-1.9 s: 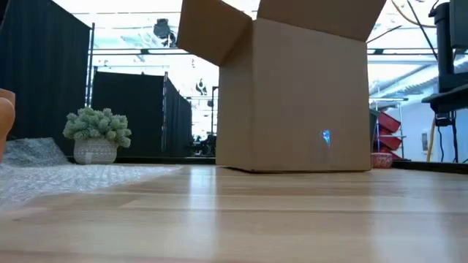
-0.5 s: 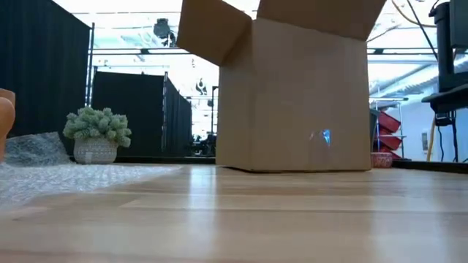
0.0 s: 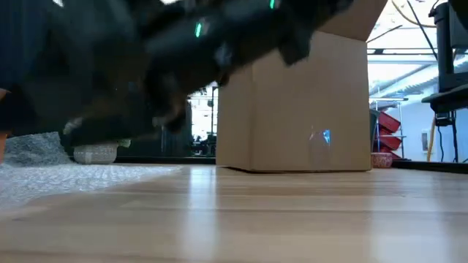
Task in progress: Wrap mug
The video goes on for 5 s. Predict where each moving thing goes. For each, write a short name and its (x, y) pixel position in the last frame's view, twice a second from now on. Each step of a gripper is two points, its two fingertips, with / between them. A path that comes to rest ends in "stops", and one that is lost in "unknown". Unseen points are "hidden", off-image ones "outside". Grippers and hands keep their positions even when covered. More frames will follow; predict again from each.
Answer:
orange mug: (1, 126) (11, 130) (29, 123) (33, 121) (33, 121) (33, 121) (33, 123) (33, 125) stops
bubble wrap sheet: (48, 174) (51, 178) (69, 190) (73, 193) (73, 193) (73, 191) (78, 159) (84, 121) (85, 106) stops
right gripper: (0, 121)/(64, 137) (53, 196)/(66, 197) (109, 117)/(138, 133) (83, 55)/(134, 100) (78, 49)/(134, 98) (63, 34)/(138, 99) (80, 38)/(135, 85) (108, 46)/(130, 67) (119, 47)/(134, 58) (121, 44)/(144, 56) (123, 40)/(154, 53)

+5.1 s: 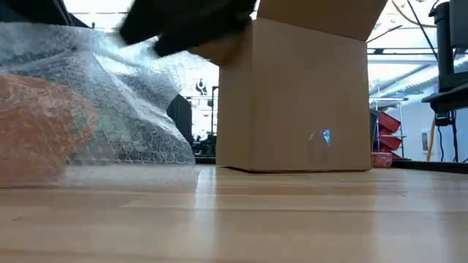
orange mug: (33, 127) (33, 127) (33, 127) (33, 127) (33, 127) (36, 127) (39, 127) (40, 121) (40, 112) (41, 107) (44, 110)
bubble wrap sheet: (82, 108) (78, 109) (75, 110) (91, 129) (86, 124) (97, 127) (104, 127) (115, 121) (130, 113) (140, 108) (143, 109)
left gripper: (64, 35)/(75, 31) (74, 22)/(83, 19) (84, 9)/(91, 7) outside (57, 56)/(64, 53) (45, 81)/(60, 78) (34, 91)/(52, 88) (37, 84)/(56, 81) (51, 73)/(69, 69) (62, 65)/(81, 60) (72, 62)/(91, 56)
right gripper: (123, 39)/(156, 53) (103, 48)/(136, 58) (83, 56)/(117, 64) (126, 91)/(146, 95) (157, 61)/(176, 65) (171, 73)/(187, 79) (177, 76)/(192, 84) (199, 94)/(213, 100) (236, 127)/(247, 128) (259, 138)/(269, 137) (264, 118)/(274, 117)

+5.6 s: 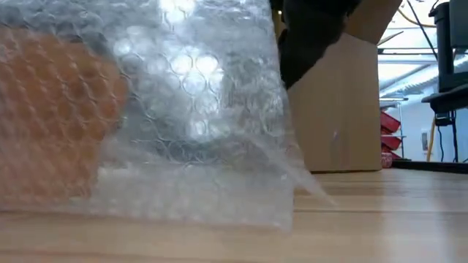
orange mug: (48, 114) (49, 114) (50, 114) (50, 114) (52, 114) (53, 114) (53, 114) (54, 115) stops
bubble wrap sheet: (146, 110) (146, 111) (146, 112) (143, 120) (137, 131) (132, 142) (132, 145) (134, 139) (135, 130) (135, 140) (135, 138)
left gripper: (84, 58)/(102, 51) (102, 61)/(119, 55) (110, 63)/(127, 58) (113, 60)/(129, 54) (118, 53)/(131, 47) (123, 45)/(133, 40) (99, 63)/(115, 58) (69, 82)/(88, 78) (64, 83)/(83, 80) (80, 73)/(97, 69) (100, 48)/(115, 44)
right gripper: (271, 94)/(279, 94) (242, 92)/(257, 97) (195, 78)/(220, 85) (160, 85)/(185, 91) (140, 110)/(159, 115) (121, 135)/(133, 139) (121, 150)/(135, 154) (121, 150)/(135, 153) (123, 154)/(136, 157) stops

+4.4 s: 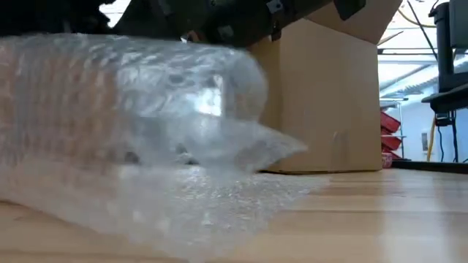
orange mug: (56, 118) (56, 118) (57, 119) (57, 120) (57, 121) (57, 121) (57, 121) (60, 121) (63, 122) (67, 123) (72, 123)
bubble wrap sheet: (135, 140) (135, 140) (137, 128) (135, 131) (132, 138) (130, 140) (128, 142) (132, 138) (136, 134) (140, 132) (144, 136)
left gripper: (73, 80)/(91, 77) (106, 42)/(121, 38) (77, 70)/(95, 66) (72, 80)/(91, 77) (81, 79)/(99, 75) (88, 76)/(106, 72) (95, 73)/(113, 69) (91, 77)/(109, 73) (87, 81)/(106, 77) (85, 84)/(103, 81) (89, 86)/(107, 83)
right gripper: (123, 155)/(136, 158) (123, 155)/(136, 158) (123, 154)/(136, 157) (123, 151)/(137, 155) (125, 150)/(140, 153) (128, 150)/(145, 153) (132, 150)/(150, 153) (132, 151)/(150, 154) (133, 152)/(150, 155) (134, 154)/(150, 157) (136, 155)/(152, 158)

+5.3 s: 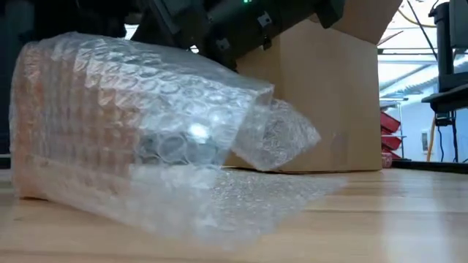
orange mug: (75, 123) (75, 123) (75, 123) (75, 123) (76, 123) (78, 123) (77, 123) (75, 124) (65, 125) (40, 128) (38, 128)
bubble wrap sheet: (146, 139) (146, 139) (145, 139) (145, 139) (145, 138) (145, 138) (146, 138) (146, 137) (137, 134) (113, 128) (124, 128)
left gripper: (91, 88)/(110, 84) (91, 86)/(110, 83) (91, 85)/(110, 81) (92, 82)/(111, 79) (105, 65)/(122, 61) (112, 55)/(127, 51) (102, 75)/(120, 71) (112, 96)/(127, 93) (119, 122)/(134, 118) (124, 152)/(140, 150) (120, 152)/(139, 150)
right gripper: (137, 156)/(154, 159) (137, 157)/(154, 159) (137, 157)/(154, 159) (137, 158)/(154, 159) (137, 158)/(154, 159) (137, 158)/(154, 159) (140, 157)/(157, 159) (148, 156)/(165, 158) (196, 161)/(210, 163) (306, 175)/(312, 178) (258, 178)/(278, 175)

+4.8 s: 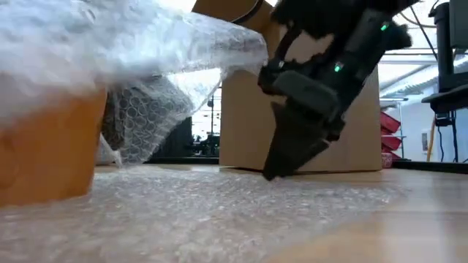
orange mug: (37, 128) (41, 128) (48, 123) (69, 110) (76, 109) (92, 113) (98, 117) (91, 117) stops
bubble wrap sheet: (121, 128) (128, 128) (150, 131) (175, 99) (169, 100) (181, 102) (175, 105) (158, 108) (155, 108) stops
left gripper: (118, 152)/(137, 150) (123, 152)/(140, 150) (128, 148)/(143, 139) (146, 133)/(162, 124) (144, 111)/(159, 103) (147, 91)/(163, 85) (136, 84)/(151, 79) (102, 78)/(120, 73) (89, 68)/(108, 62) (79, 62)/(98, 56) (69, 56)/(87, 51)
right gripper: (265, 177)/(275, 178) (246, 179)/(282, 172) (266, 144)/(287, 137) (252, 91)/(271, 91) (221, 70)/(237, 72) (222, 62)/(236, 64) (217, 65)/(231, 68) (215, 80)/(230, 84) stops

